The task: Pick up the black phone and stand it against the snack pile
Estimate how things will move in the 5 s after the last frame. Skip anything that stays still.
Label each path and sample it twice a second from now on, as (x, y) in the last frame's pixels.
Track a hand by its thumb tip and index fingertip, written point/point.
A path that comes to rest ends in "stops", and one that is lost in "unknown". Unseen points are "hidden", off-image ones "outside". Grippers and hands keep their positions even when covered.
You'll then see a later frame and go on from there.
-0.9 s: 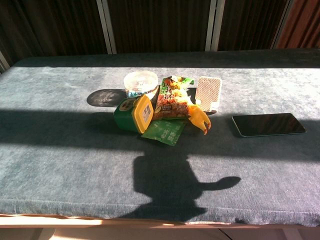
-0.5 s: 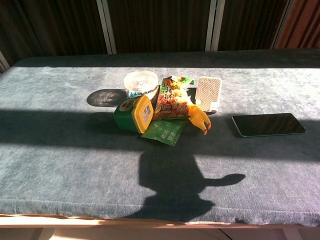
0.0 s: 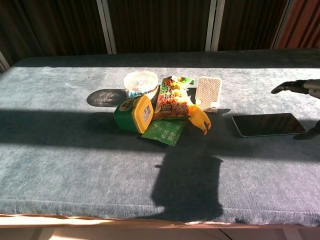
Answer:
black phone: (269, 125) (269, 125) (269, 125) (271, 125) (274, 123) (274, 99) (235, 64) (213, 52) (216, 69) (216, 75) (215, 80)
silver robot hand: (294, 137)/(272, 92) (276, 137)/(261, 108) (270, 139)/(259, 113) (269, 139)/(260, 114) (271, 137)/(262, 112) (274, 116)/(259, 91) (244, 80)/(218, 65) (228, 65)/(195, 58) (231, 79)/(198, 76) (229, 85)/(196, 82) (228, 89)/(195, 87)

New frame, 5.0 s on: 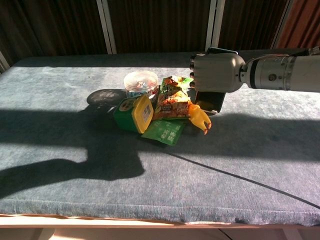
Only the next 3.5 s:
silver robot hand: (228, 89)/(195, 87) (230, 89)/(198, 86) (230, 88)/(198, 86) (229, 88)/(197, 86) (229, 87)/(195, 84) (230, 82)/(189, 77) (232, 75)/(184, 57) (232, 72)/(185, 40)

